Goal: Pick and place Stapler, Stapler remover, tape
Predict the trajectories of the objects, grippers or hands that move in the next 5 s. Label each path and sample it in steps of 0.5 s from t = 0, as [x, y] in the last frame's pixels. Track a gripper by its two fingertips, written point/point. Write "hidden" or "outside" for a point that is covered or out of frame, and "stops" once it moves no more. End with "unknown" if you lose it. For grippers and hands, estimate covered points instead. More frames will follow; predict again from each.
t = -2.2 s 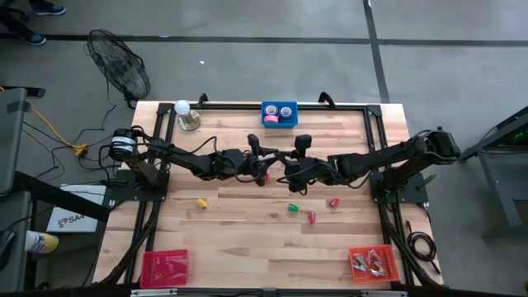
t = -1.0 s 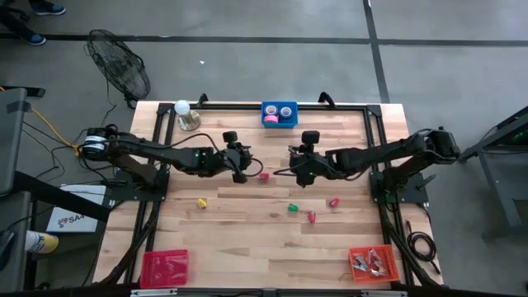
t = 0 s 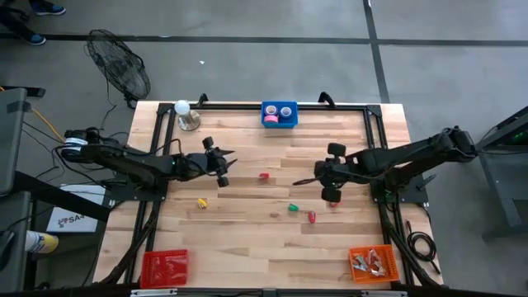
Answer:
robot's right gripper: [319, 174]/[320, 169] [336, 208]/[336, 204] [355, 233]/[357, 230] [373, 252]/[376, 249] [371, 267]/[375, 264] [371, 266]/[376, 262] [371, 268]/[381, 260] [371, 267]/[382, 258] [360, 244]/[368, 232] [343, 223]/[349, 210] [338, 202]/[340, 188]

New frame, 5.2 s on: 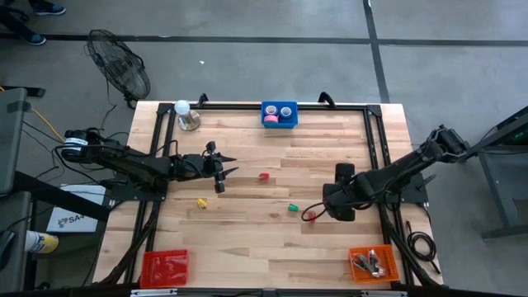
red mini stapler: hidden hidden hidden hidden hidden hidden hidden hidden [277, 168] [270, 166] [263, 176]
robot's left gripper: [237, 160]/[238, 168] [237, 160]/[238, 168] [237, 160]/[238, 168] [237, 161]/[238, 168] [237, 161]/[238, 168] [237, 161]/[238, 168] [237, 161]/[238, 168] [237, 160]/[238, 168] [240, 163]/[241, 171] [247, 162]/[248, 170] [249, 167]/[249, 175]
robot's right gripper: [336, 197]/[336, 183] [338, 200]/[334, 186] [338, 204]/[333, 191] [340, 206]/[335, 193] [338, 206]/[333, 194] [338, 206]/[336, 200] [332, 208]/[331, 205] [313, 200]/[312, 197] [286, 181]/[286, 178] [270, 165]/[271, 162] [260, 177]/[261, 174]

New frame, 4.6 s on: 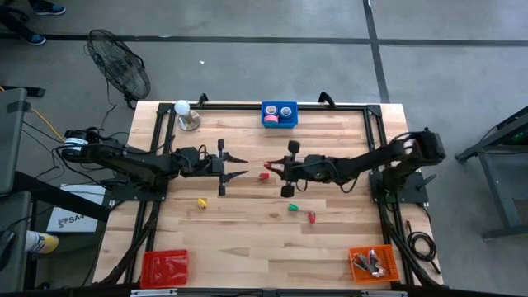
red mini stapler: [268, 165] [263, 175] [262, 173] [258, 173] [255, 174] [253, 174] [250, 174] stops
robot's left gripper: [248, 163]/[248, 171] [250, 169]/[250, 177] [252, 169]/[251, 177] [252, 170]/[251, 178] stops
robot's right gripper: [267, 167]/[267, 164] [260, 175]/[260, 172] [260, 174]/[260, 172] [254, 174]/[254, 172] [249, 176]/[249, 173] [249, 176]/[249, 173] [248, 175]/[248, 173] stops

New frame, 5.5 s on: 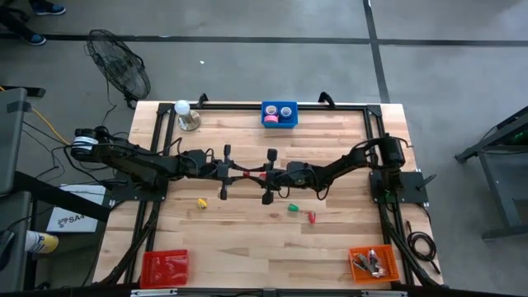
red mini stapler: [247, 174] [247, 174] [247, 175] [240, 177] [233, 180] [229, 181] hidden hidden hidden hidden hidden
robot's left gripper: [251, 174]/[251, 177] [251, 174]/[251, 178] [251, 174]/[251, 178] [250, 171]/[250, 175] [239, 173]/[239, 177] [227, 188]/[227, 191] [207, 209]/[208, 212] [189, 237]/[190, 239] [174, 263]/[176, 266] [168, 262]/[170, 265] [168, 260]/[170, 264]
robot's right gripper: [245, 174]/[246, 170] [246, 175]/[246, 171] [248, 179]/[249, 170] [253, 176]/[255, 166] [258, 173]/[260, 163] [258, 174]/[260, 164] [257, 179]/[258, 169] [257, 188]/[257, 178] [258, 190]/[258, 181] stops

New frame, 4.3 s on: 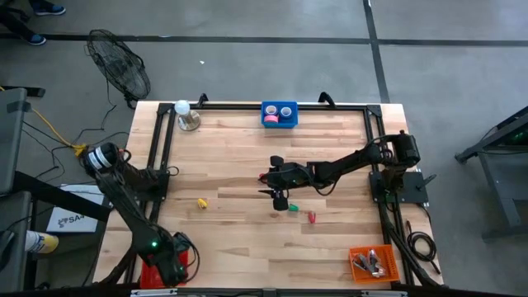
robot's left gripper: [168, 264]/[169, 267] [168, 260]/[170, 264] [168, 261]/[170, 265] [166, 259]/[170, 269] [163, 264]/[169, 274] [177, 239]/[180, 249] [194, 208]/[196, 220] [196, 195]/[194, 209] [201, 193]/[195, 205] [206, 197]/[198, 208] [203, 205]/[200, 209]

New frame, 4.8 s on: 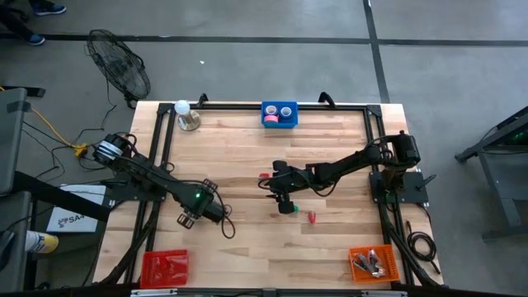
robot's left gripper: [204, 202]/[200, 209] [202, 208]/[201, 210] [202, 222]/[202, 225] [177, 240]/[178, 243] [161, 270]/[162, 273] [170, 262]/[172, 265] [170, 259]/[174, 264] [167, 260]/[173, 270] [162, 262]/[169, 271] [164, 247]/[171, 256] [191, 218]/[196, 228]
robot's right gripper: [266, 196]/[264, 186] [266, 196]/[265, 187] [266, 196]/[265, 187] [267, 197]/[266, 188] [267, 198]/[266, 188] [267, 199]/[266, 190] [268, 200]/[266, 190] [268, 200]/[267, 190] [268, 200]/[266, 190] [268, 193]/[267, 183] [269, 184]/[269, 175]

